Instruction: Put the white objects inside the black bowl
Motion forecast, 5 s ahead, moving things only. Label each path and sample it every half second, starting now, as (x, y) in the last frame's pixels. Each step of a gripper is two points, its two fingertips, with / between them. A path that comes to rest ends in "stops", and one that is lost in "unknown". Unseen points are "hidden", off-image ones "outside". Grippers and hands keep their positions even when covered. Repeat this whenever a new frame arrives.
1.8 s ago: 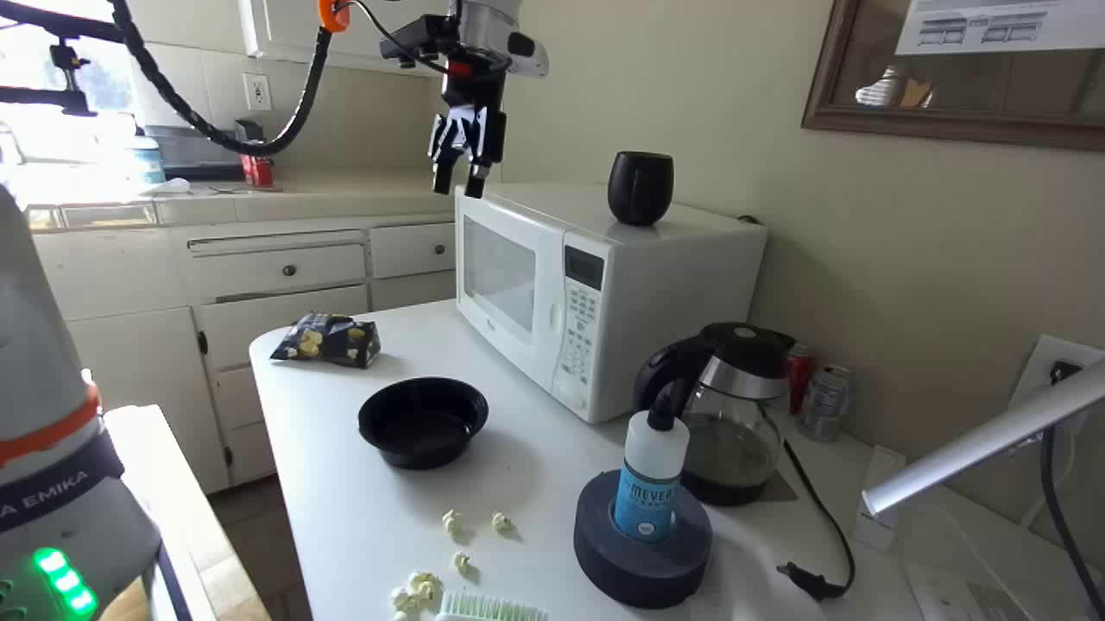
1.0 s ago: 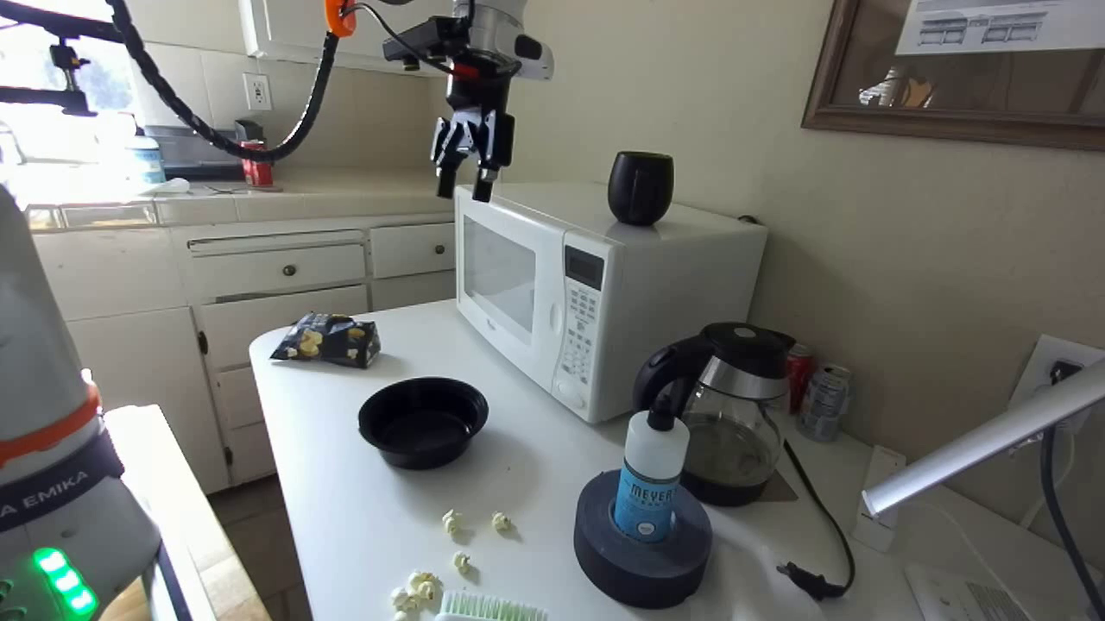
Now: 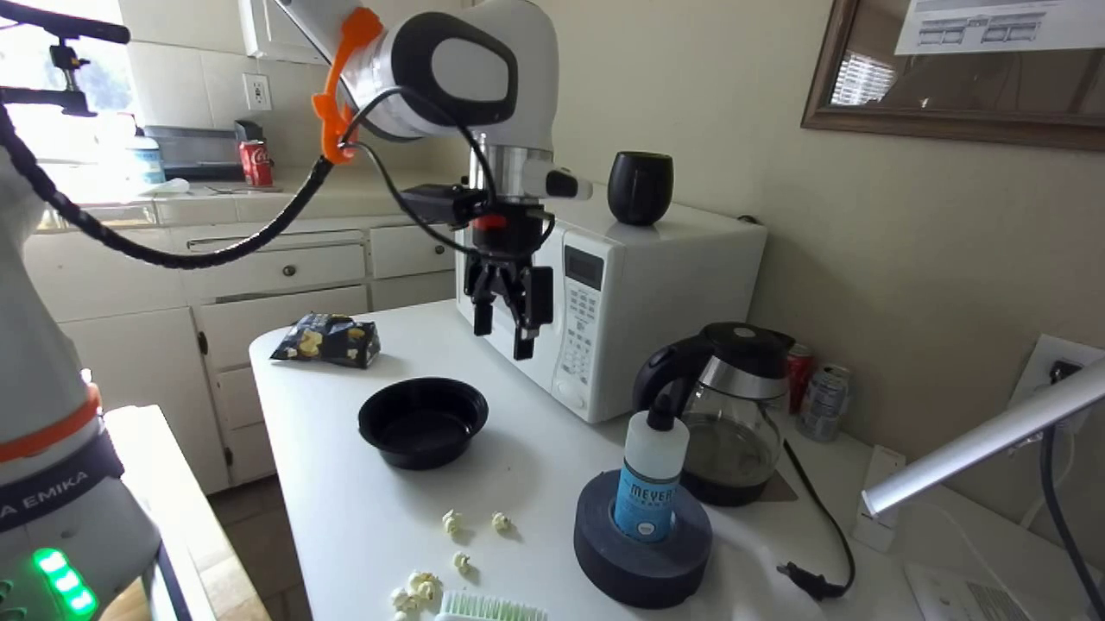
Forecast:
white popcorn piece: (501, 523) (501, 523) (501, 523) (501, 523) (501, 523) (501, 523) (499, 520) (496, 516) (477, 478) (455, 441) (432, 404)
gripper: (524, 357)/(485, 336) (506, 396)/(477, 367) (505, 444)/(472, 403) (507, 495)/(476, 442) (507, 533)/(484, 482) (507, 541)/(488, 504) (514, 530)/(503, 511) (510, 521)/(509, 520) (500, 485)/(499, 484) (457, 408)/(456, 407) (436, 380)/(435, 380)

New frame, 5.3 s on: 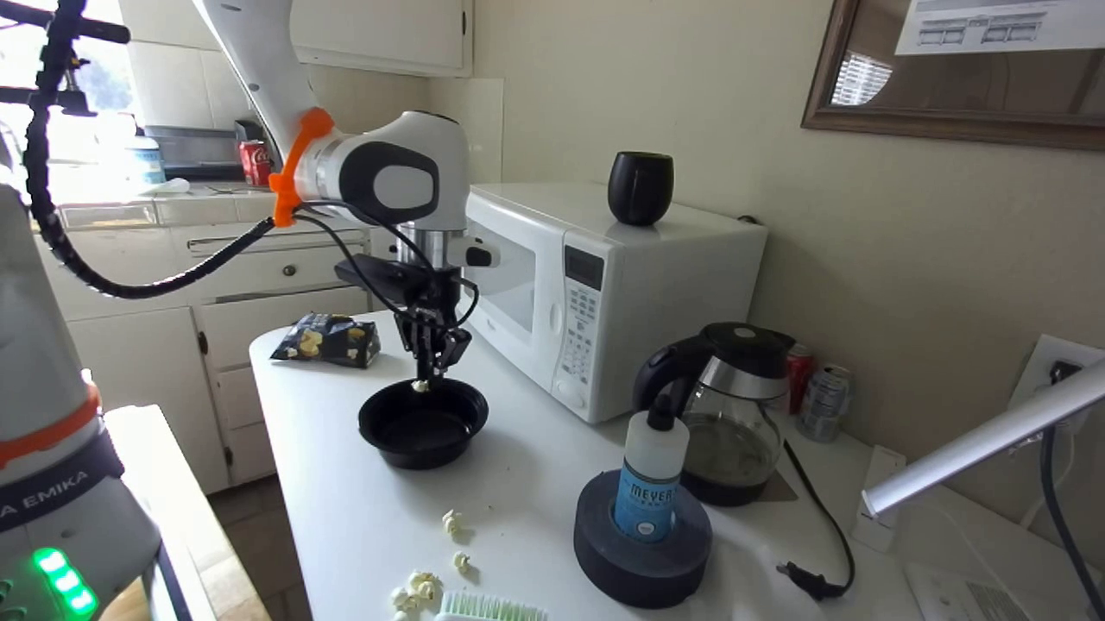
white popcorn piece: (420, 385) (423, 410) (437, 442) (447, 440) (447, 440) hidden hidden hidden hidden hidden hidden
gripper: (436, 387)/(426, 382) (436, 398)/(404, 381) (447, 412)/(408, 390) (473, 466)/(427, 432) (481, 521)/(418, 485) (478, 528)/(406, 497) (486, 530)/(414, 514) (478, 532)/(420, 520) (469, 530)/(439, 522) (466, 525)/(447, 520) (468, 515)/(449, 510)

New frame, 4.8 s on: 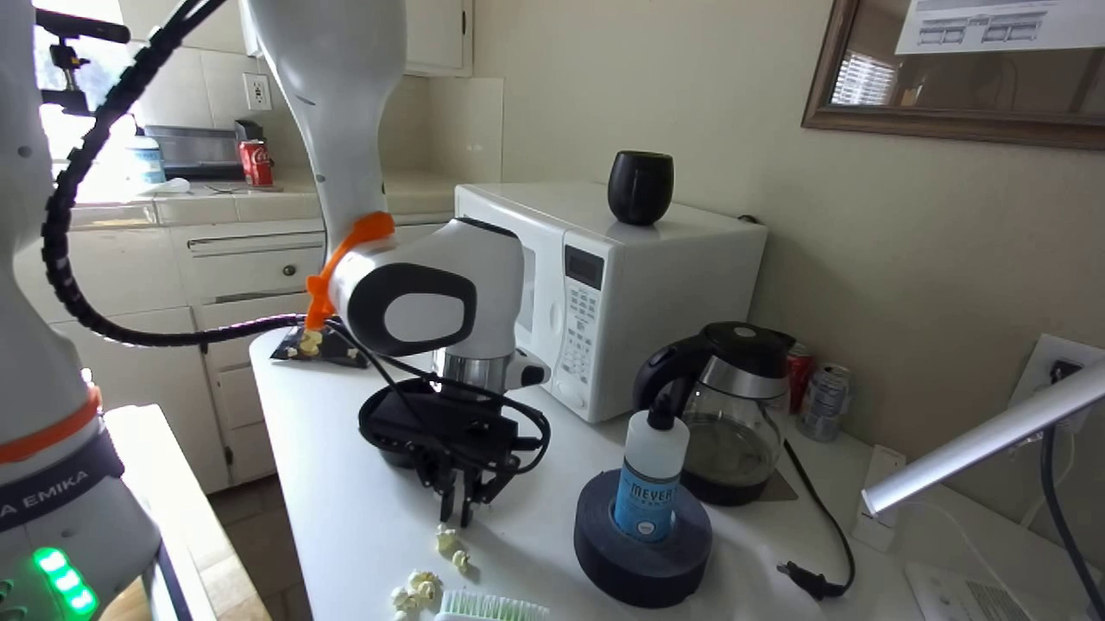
gripper: (466, 520)/(448, 516) (481, 519)/(441, 509) (495, 541)/(430, 523) (479, 548)/(440, 538) (470, 544)/(453, 540) (477, 511)/(463, 510) (476, 511)/(439, 506) (473, 531)/(440, 525) (467, 545)/(435, 537) stops

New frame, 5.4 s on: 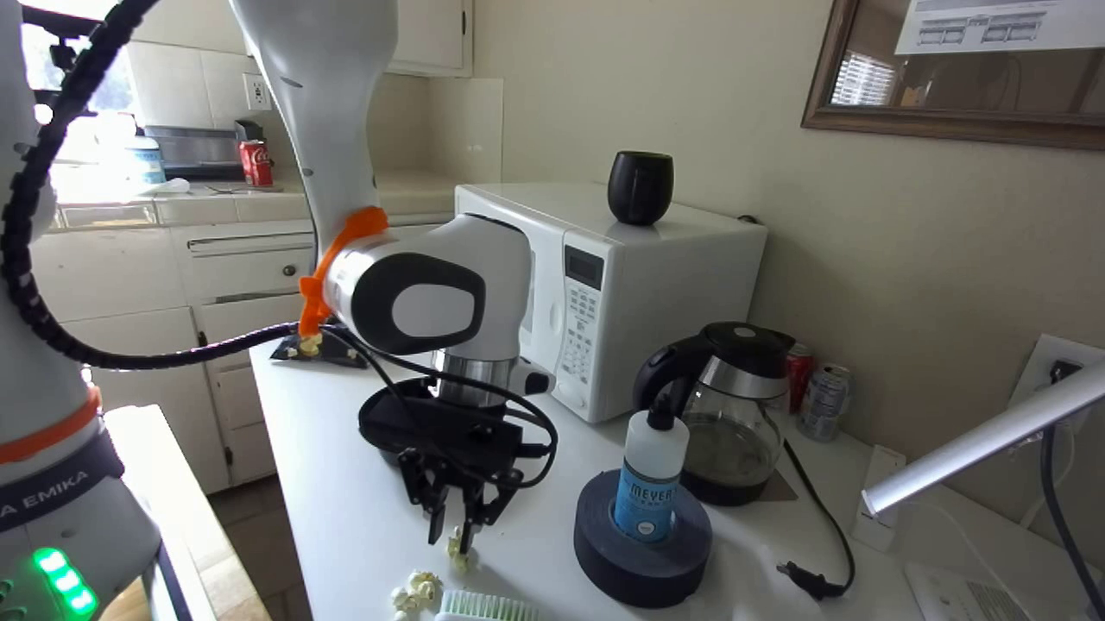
white popcorn piece: (456, 545) (455, 548) (454, 550) (457, 539) (466, 483) (462, 426) (435, 420) (433, 435) (433, 435) hidden hidden
gripper: (466, 545)/(437, 537) (471, 543)/(441, 535) (464, 549)/(452, 545) (464, 543)/(456, 541) (489, 474)/(482, 474) (466, 419)/(462, 419) (446, 412)/(425, 414) (466, 400)/(410, 407) (520, 426)/(450, 422) (520, 531)/(452, 499) (494, 571)/(436, 538)

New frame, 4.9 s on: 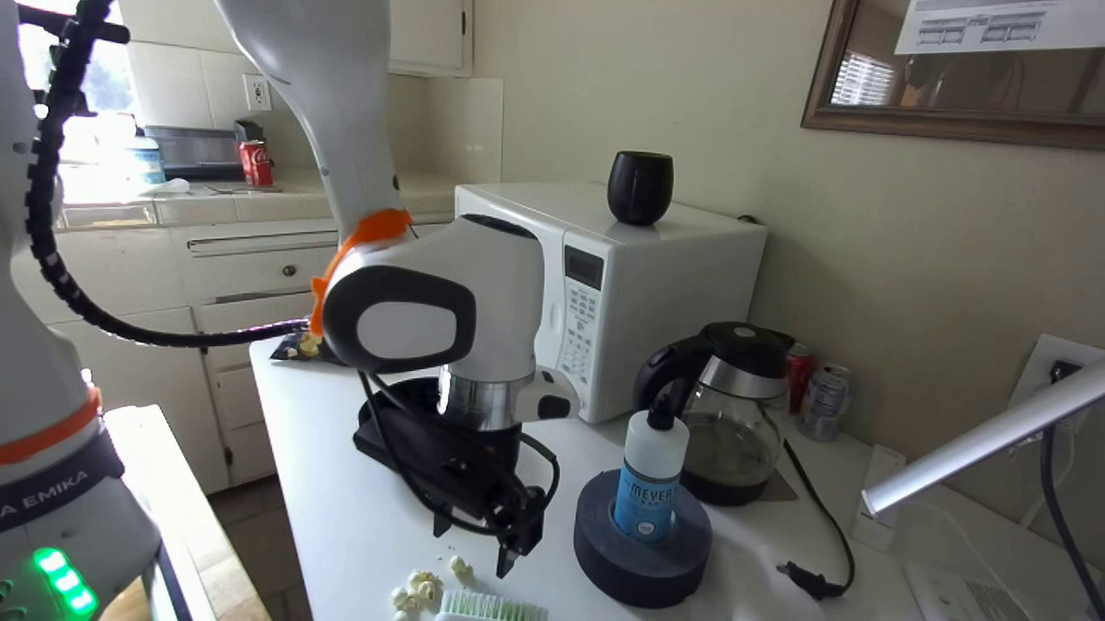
small white popcorn piece: (458, 566) (458, 566) (458, 566) (458, 566) (463, 562) (464, 562) (464, 562) (464, 562) (462, 563) (461, 563) (469, 544)
gripper: (505, 566)/(446, 531) (478, 577)/(424, 549) (477, 573)/(434, 553) (469, 568)/(458, 562) (477, 557)/(459, 550) (479, 530)/(470, 528) (500, 542)/(452, 529) (487, 561)/(450, 548) (471, 566)/(458, 561) (470, 564)/(460, 560) (476, 546)/(469, 544)

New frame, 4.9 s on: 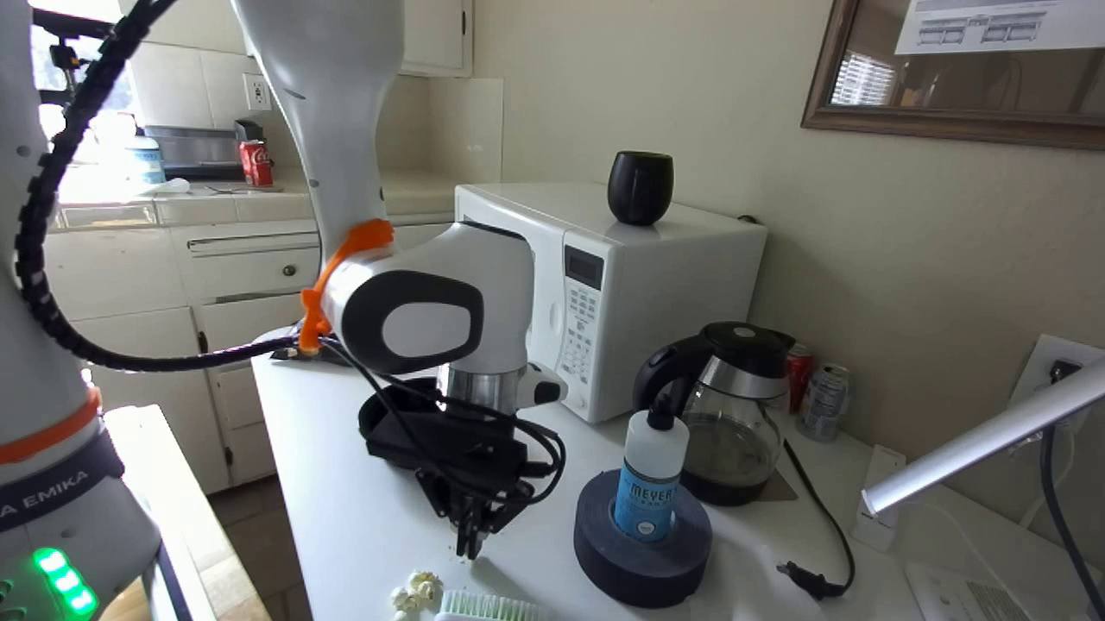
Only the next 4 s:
small white popcorn piece: (466, 554) (486, 482) (472, 418) (444, 395) (409, 395) (391, 416) (398, 436) (405, 443) (407, 444)
gripper: (474, 551)/(467, 549) (493, 486)/(486, 486) (486, 409)/(480, 411) (443, 392)/(432, 395) (447, 383)/(402, 395) (453, 408)/(390, 417) (449, 438)/(382, 443) (447, 445)/(378, 449) (476, 425)/(406, 428)

